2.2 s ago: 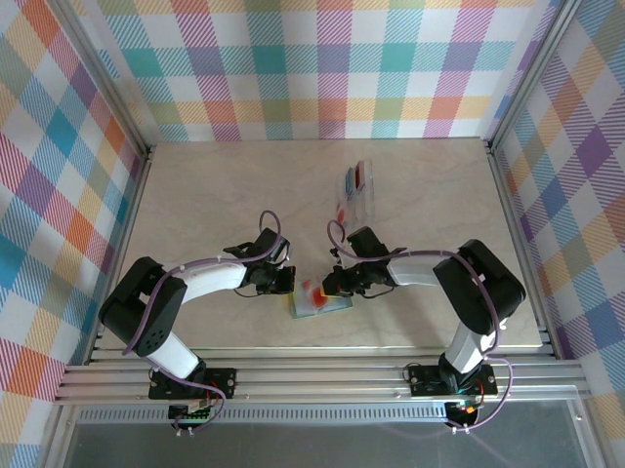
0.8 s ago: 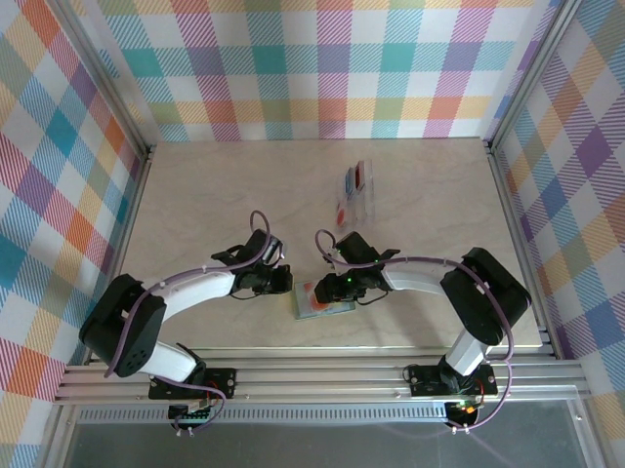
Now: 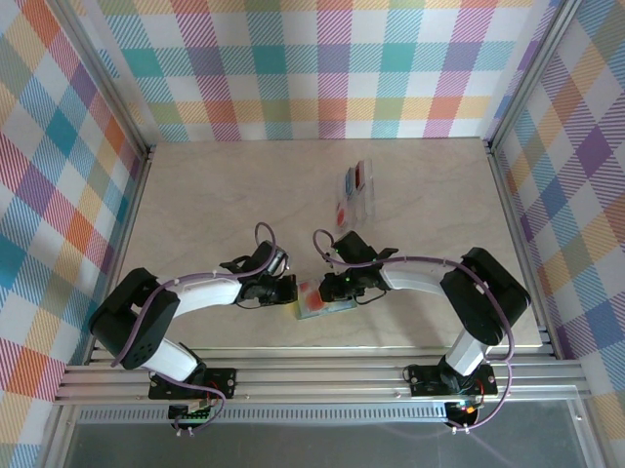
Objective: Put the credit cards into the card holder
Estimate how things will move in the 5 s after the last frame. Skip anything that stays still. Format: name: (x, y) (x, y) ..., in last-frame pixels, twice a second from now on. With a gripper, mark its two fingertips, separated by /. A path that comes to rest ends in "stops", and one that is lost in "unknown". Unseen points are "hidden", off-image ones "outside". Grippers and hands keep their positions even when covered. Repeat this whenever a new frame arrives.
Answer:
robot's left gripper: (296, 297)/(296, 296) (296, 297)/(296, 296) (297, 296)/(297, 296) (300, 286)/(300, 286) (300, 283)/(300, 283) stops
robot's right gripper: (321, 298)/(323, 298) (312, 302)/(320, 301) (326, 290)/(340, 287) (332, 277)/(347, 273) (335, 279)/(348, 275) (339, 279)/(342, 278) (339, 279)/(340, 279) (333, 273)/(333, 272) (308, 268)/(314, 267) (309, 278)/(321, 274) (315, 283)/(318, 282)

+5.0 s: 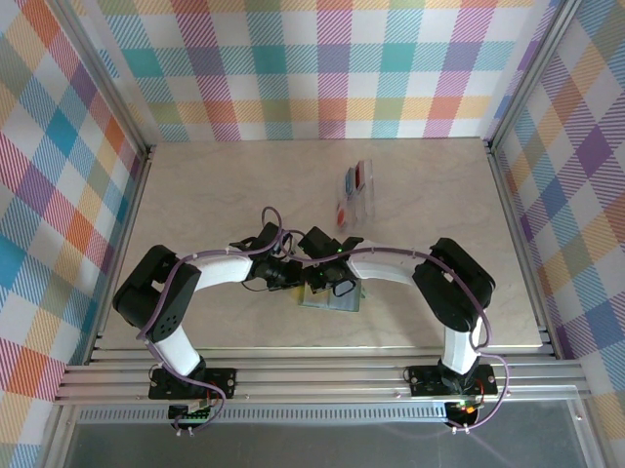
robot's right gripper: (315, 283)/(318, 282) (323, 284)/(323, 284) (338, 289)/(339, 289) (345, 284)/(353, 283) (361, 273)/(373, 273) (338, 219)/(355, 220) (333, 206)/(349, 206) (332, 209)/(346, 208) (328, 213)/(341, 213) stops

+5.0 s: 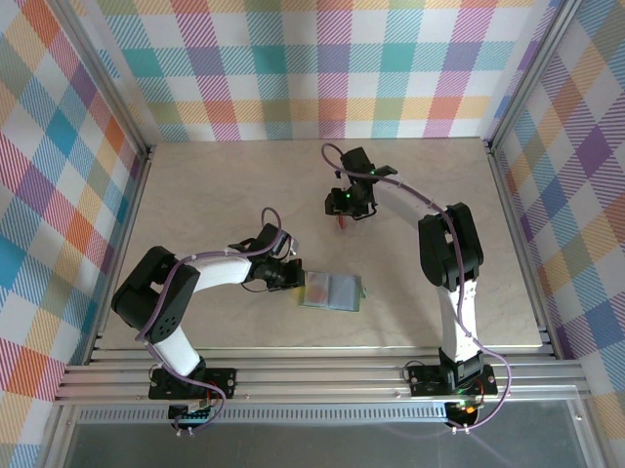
robot's left gripper: (304, 283)/(304, 283) (304, 283)/(304, 283) (304, 283)/(304, 283) (304, 283)/(304, 283) (304, 283)/(304, 283) (304, 283)/(304, 283) (297, 278)/(298, 278) (311, 231)/(312, 231) (331, 214)/(331, 214) (335, 218)/(335, 218) (334, 220)/(334, 220)

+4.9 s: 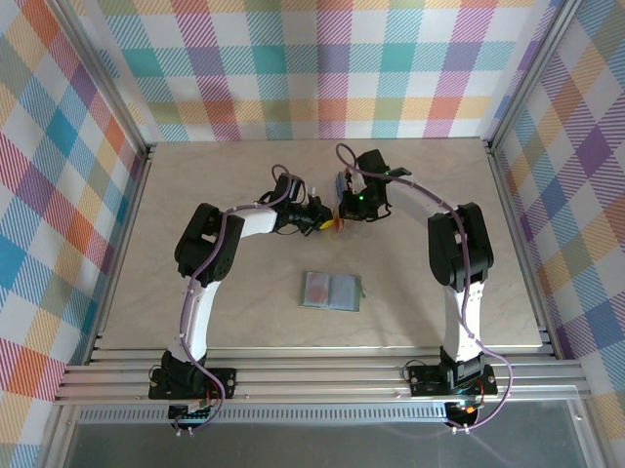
white card with red circles: (338, 216) (339, 216) (339, 216) (338, 216) (341, 216) (343, 216) (346, 214) (350, 213) (354, 212) (358, 211) (352, 234)
robot's right gripper: (340, 217)/(341, 217) (345, 211)/(345, 211) (344, 213)/(345, 213) (344, 214)/(344, 214) (342, 215)/(345, 216) (342, 216)/(343, 216) (348, 216)/(348, 216) (344, 215)/(346, 216) (348, 213)/(348, 213) (358, 208)/(358, 208) (364, 217)/(365, 217)

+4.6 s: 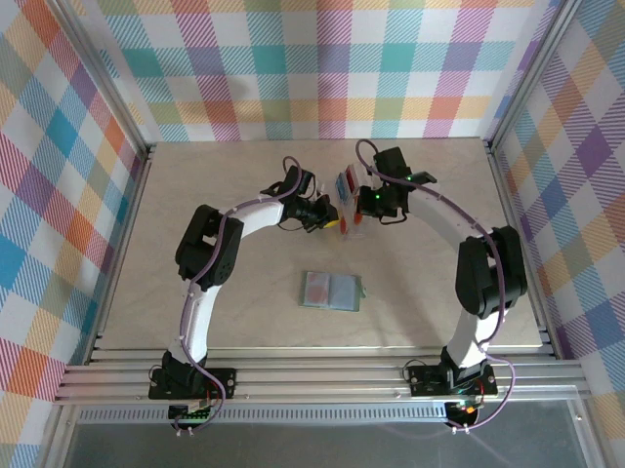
white card with red circles: (358, 211) (351, 240) (343, 270) (336, 294) (334, 295) (336, 296) (334, 296) (333, 295) (328, 291) (323, 292) (318, 293)
robot's left gripper: (339, 221)/(339, 221) (318, 230)/(321, 229) (308, 272)/(313, 271) (307, 280)/(311, 280) stops
robot's right gripper: (360, 209)/(360, 209) (361, 230)/(361, 230) (347, 282)/(347, 282) (340, 290)/(340, 290) (338, 293)/(339, 293) (341, 293)/(341, 293) (338, 294)/(338, 295) (339, 293)/(339, 293) (333, 287)/(333, 287) (322, 288)/(322, 289) (318, 290)/(323, 291)

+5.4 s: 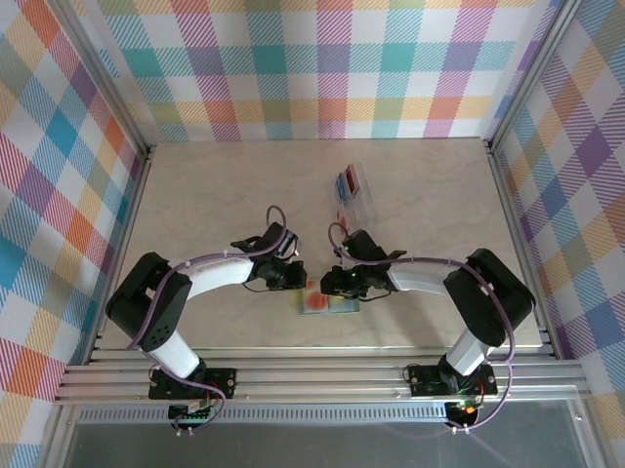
robot's left gripper: (300, 284)/(304, 284) (298, 287)/(299, 287) (298, 290)/(298, 290) (298, 290)/(298, 290) (299, 291)/(299, 291) (299, 291)/(299, 291) (302, 290)/(302, 290) (304, 289)/(304, 289) (301, 288)/(301, 288) (297, 282)/(297, 282) (291, 274)/(291, 274)
robot's right gripper: (321, 292)/(328, 293) (322, 294)/(326, 295) (316, 294)/(319, 295) (326, 274)/(334, 273) (334, 286)/(344, 284) (334, 285)/(337, 285) (331, 281)/(331, 280) (306, 285)/(313, 284) (301, 286)/(311, 285) (296, 275)/(307, 275) (299, 266)/(311, 265)

